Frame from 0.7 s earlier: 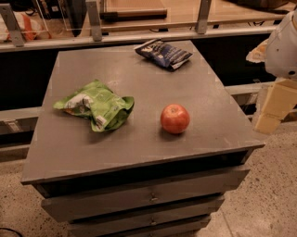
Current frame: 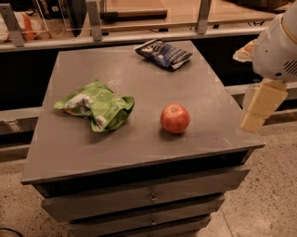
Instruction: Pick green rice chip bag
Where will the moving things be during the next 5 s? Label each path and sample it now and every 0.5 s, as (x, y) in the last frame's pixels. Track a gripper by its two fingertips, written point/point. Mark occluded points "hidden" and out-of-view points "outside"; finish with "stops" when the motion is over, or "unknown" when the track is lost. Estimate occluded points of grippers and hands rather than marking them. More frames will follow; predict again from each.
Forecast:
robot gripper: (242, 134)/(240, 118) (220, 130)/(218, 115) (201, 130)/(199, 115) (183, 132)/(183, 116) (171, 131)/(171, 115) (162, 128)/(162, 113) (152, 125)/(153, 111) (133, 122)/(134, 107) (118, 123)/(119, 104) (108, 126)/(107, 99) (104, 127)/(102, 97)

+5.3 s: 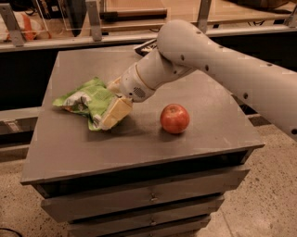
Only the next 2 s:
green rice chip bag: (95, 104) (92, 98) (87, 87) (83, 80) (78, 73)
robot gripper: (101, 127)/(100, 97) (98, 119)/(99, 95) (96, 99)/(97, 85) (93, 92)/(95, 75) (90, 84)/(93, 66)

